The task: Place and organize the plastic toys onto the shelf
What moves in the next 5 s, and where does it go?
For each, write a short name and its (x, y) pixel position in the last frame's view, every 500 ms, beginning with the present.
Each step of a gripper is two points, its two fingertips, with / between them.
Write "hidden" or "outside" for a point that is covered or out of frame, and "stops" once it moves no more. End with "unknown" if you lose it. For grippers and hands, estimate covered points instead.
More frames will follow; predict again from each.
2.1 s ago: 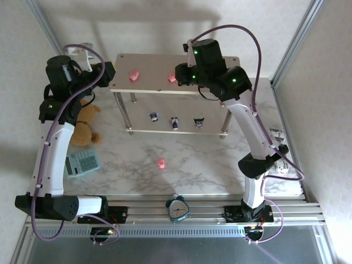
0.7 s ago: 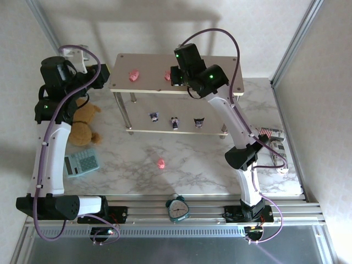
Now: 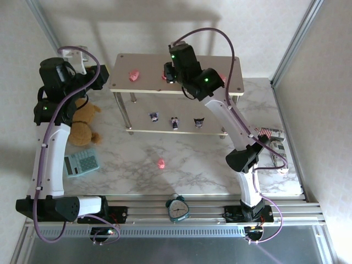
robot's left gripper: (99, 67)/(106, 67) (136, 115)/(142, 116) (155, 165)/(163, 166) (155, 161)/(163, 161) (157, 163)/(165, 163) (158, 163)/(163, 163) (163, 135)/(166, 135) (144, 74)/(148, 74) (144, 76)/(148, 76) (148, 76)/(152, 77) (147, 75)/(154, 76)
robot's right gripper: (169, 67)/(174, 67) (186, 58)/(197, 57) (198, 86)/(221, 82) (206, 90)/(232, 85) (208, 89)/(233, 85) (209, 88)/(235, 85) (207, 89)/(233, 85) (208, 85)/(233, 82) stops

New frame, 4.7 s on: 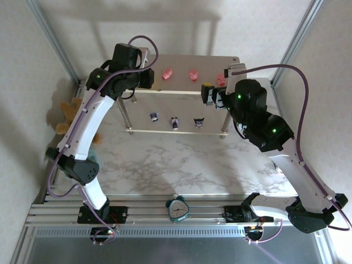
robot's left gripper: (148, 76)/(152, 76) (147, 75)/(154, 76) (146, 74)/(156, 75) (146, 68)/(156, 69) (143, 49)/(146, 49) (165, 61)/(167, 62) (167, 68)/(170, 69) (168, 71)/(171, 71) (168, 71)/(171, 72) (171, 71)/(174, 71) (172, 70)/(175, 71)
robot's right gripper: (207, 84)/(233, 81) (208, 83)/(234, 80) (208, 83)/(234, 80) (208, 82)/(234, 79) (210, 82)/(234, 79) (213, 81)/(236, 79) (214, 81)/(237, 79) stops

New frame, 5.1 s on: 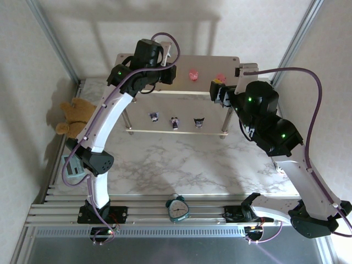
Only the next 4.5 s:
robot's left gripper: (172, 70)/(175, 71) (171, 67)/(176, 68) (108, 61)/(129, 62) (70, 119)/(93, 108) (77, 135)/(96, 124) (90, 131)/(109, 125) stops
robot's right gripper: (216, 81)/(240, 80) (218, 81)/(242, 79) (231, 90)/(259, 91) (263, 121)/(288, 131) (256, 128)/(276, 139) (256, 125)/(276, 135) (249, 130)/(268, 138) (239, 131)/(257, 136) (235, 127)/(254, 131) (235, 127)/(254, 130)

